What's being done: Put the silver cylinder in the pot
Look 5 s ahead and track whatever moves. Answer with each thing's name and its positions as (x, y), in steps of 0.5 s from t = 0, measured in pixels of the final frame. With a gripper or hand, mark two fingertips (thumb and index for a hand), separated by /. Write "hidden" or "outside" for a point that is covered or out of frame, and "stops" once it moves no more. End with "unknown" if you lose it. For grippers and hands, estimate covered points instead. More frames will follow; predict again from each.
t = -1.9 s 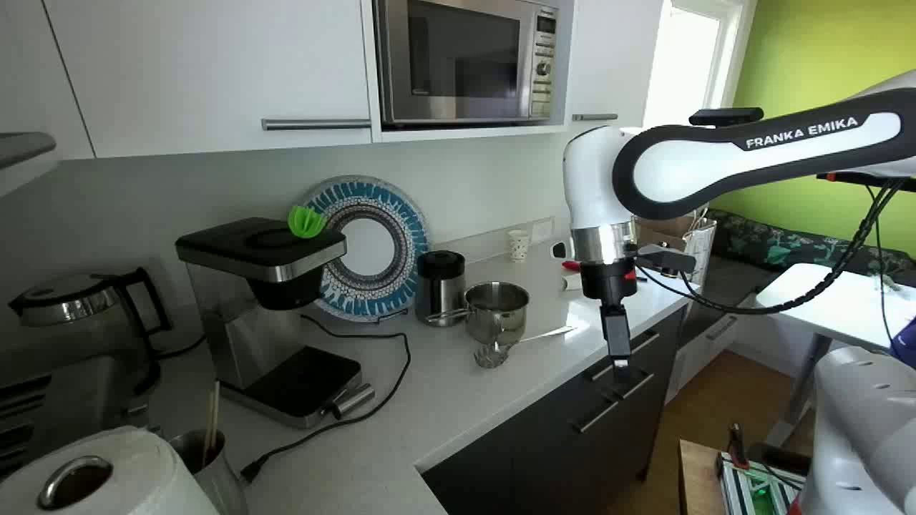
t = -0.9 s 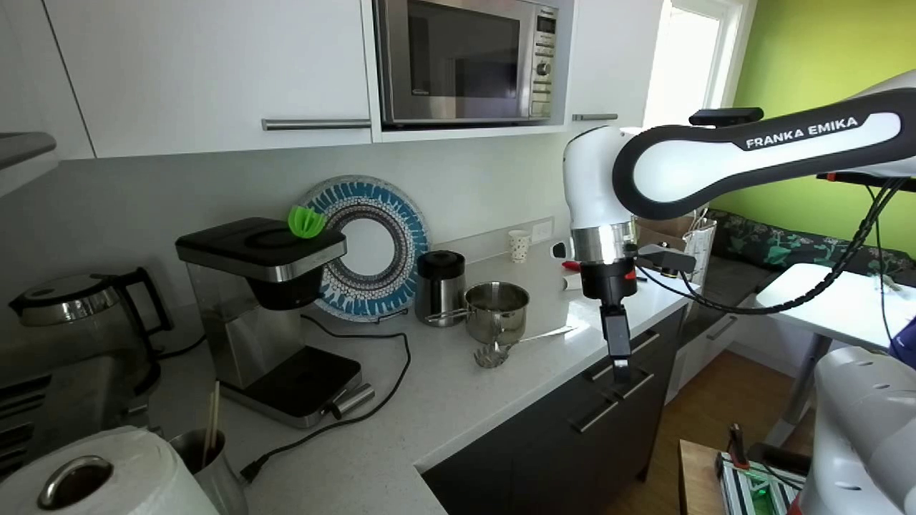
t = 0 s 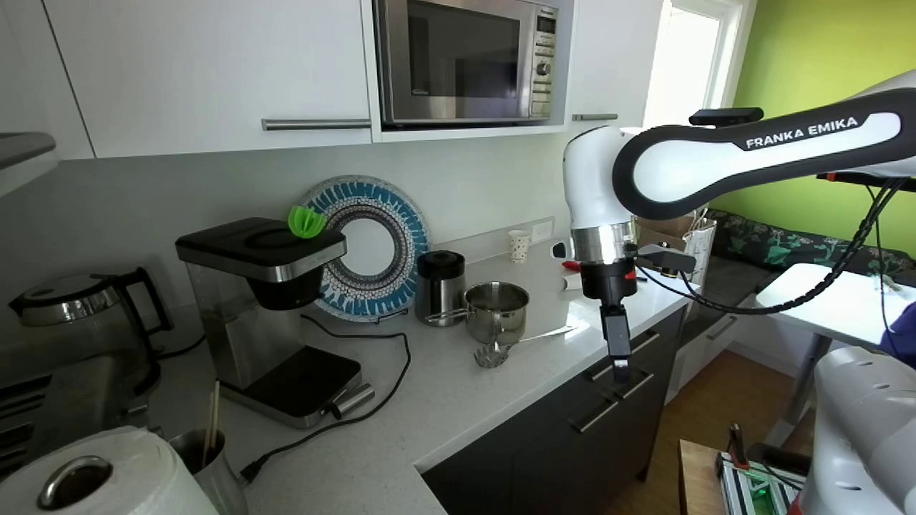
gripper: (617, 356)/(623, 380) (617, 356)/(623, 380) (605, 354)/(606, 376) (508, 318)/(483, 324) (466, 323)/(437, 339) (470, 337)/(447, 358) (456, 370)/(446, 397) (455, 357)/(451, 380) (446, 358)/(454, 388) (415, 343)/(423, 377) (396, 347)/(408, 380)

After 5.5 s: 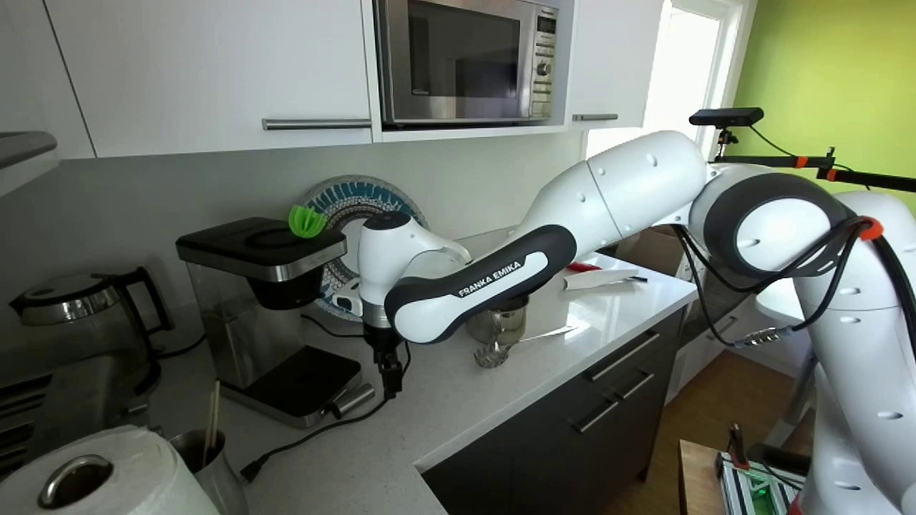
silver cylinder: (353, 399) (353, 399) (353, 399) (356, 405) (371, 396) (418, 359) (445, 317) (470, 295) (496, 294) (506, 290) (503, 284)
human hand: outside outside outside outside outside outside outside (873, 335)/(867, 348) (855, 333)/(847, 348) (825, 337)/(815, 355) (825, 343)/(815, 361)
gripper: (379, 362)/(390, 395) (368, 375)/(378, 404) (356, 381)/(364, 403) (360, 394)/(365, 408) (374, 395)/(380, 408) (432, 343)/(434, 358) (448, 325)/(447, 339) (485, 277)/(480, 288) (502, 296)/(502, 307) (515, 286)/(517, 296) (508, 284)/(508, 293)

